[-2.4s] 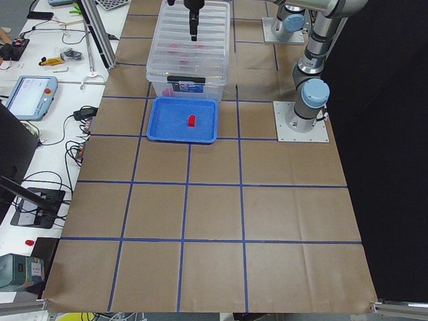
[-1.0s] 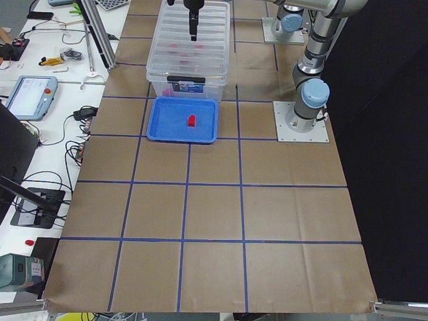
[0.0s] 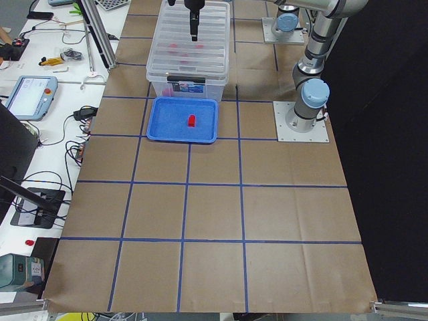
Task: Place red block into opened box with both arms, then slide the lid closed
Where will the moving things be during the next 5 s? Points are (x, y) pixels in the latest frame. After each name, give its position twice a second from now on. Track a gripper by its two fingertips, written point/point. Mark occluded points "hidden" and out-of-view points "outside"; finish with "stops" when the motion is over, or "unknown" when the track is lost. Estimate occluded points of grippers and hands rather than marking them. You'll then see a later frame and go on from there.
clear ribbed plastic lid: (191, 37) (191, 37) (191, 37) (191, 35) (192, 30) (192, 26) (193, 22) (194, 19) (194, 15) (195, 12) (195, 11)
robot's left gripper: (195, 41)/(196, 27) (195, 41)/(196, 27) (195, 41)/(196, 27) (195, 41)/(196, 27) (195, 42)/(196, 28) (195, 42)/(196, 28) (194, 42)/(195, 27) (196, 42)/(197, 28) (195, 43)/(198, 29) (192, 48)/(198, 34) (186, 59)/(199, 46)
robot's right gripper: outside (203, 3)/outside (204, 4)/outside (203, 3)/outside (203, 0)/outside outside outside outside outside outside outside

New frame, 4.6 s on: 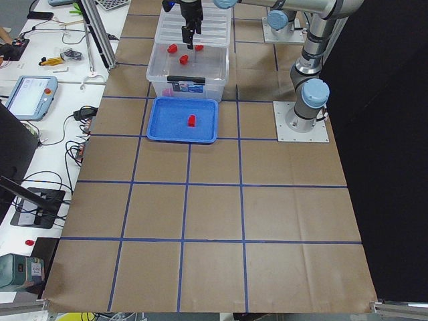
red block: (191, 120) (191, 120) (191, 120) (191, 120) (191, 120) (191, 120) (191, 120) (191, 120) (189, 118) (187, 97) (185, 67)
robot's left gripper: (191, 49)/(199, 35) (185, 61)/(199, 49) (178, 74)/(197, 65) (175, 89)/(194, 84) (179, 104)/(197, 102) (181, 116)/(199, 113) (183, 120)/(200, 118) (186, 122)/(199, 120) (187, 120)/(194, 119) (183, 101)/(190, 100) (183, 68)/(190, 68)

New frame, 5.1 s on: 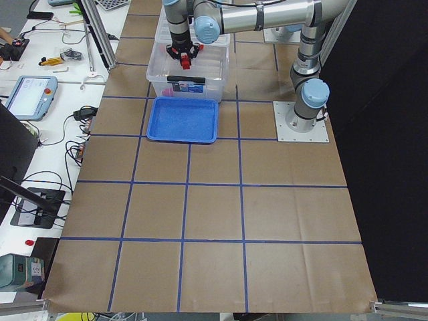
red block: (185, 63) (187, 67) (190, 72) (191, 75) hidden hidden hidden hidden hidden hidden hidden
robot's left gripper: (183, 65)/(191, 64) (188, 60)/(194, 59) (189, 70)/(195, 69) (190, 80)/(196, 80) (189, 84)/(195, 84) (188, 85)/(194, 85) (182, 77)/(197, 76) (185, 57)/(202, 54) (189, 46)/(208, 41) (192, 45)/(211, 38) (189, 44)/(202, 34)

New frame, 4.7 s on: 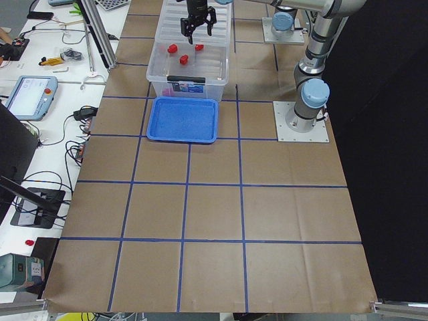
clear ribbed plastic lid: (195, 11) (195, 11) (195, 11) (195, 11) (195, 11) (195, 12) (195, 12) (194, 14) (194, 17) (193, 20) (193, 22)
robot's left gripper: (192, 44)/(209, 36) (189, 44)/(197, 33) (192, 42)/(195, 28) (192, 42)/(194, 28) stops

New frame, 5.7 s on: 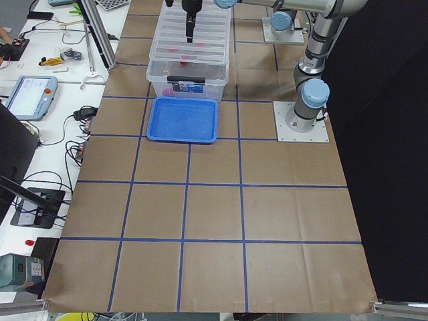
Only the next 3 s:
clear ribbed plastic lid: (192, 26) (191, 28) (191, 31) (191, 34) stops
robot's right gripper: outside outside outside (209, 1)/outside (208, 1)/outside outside outside

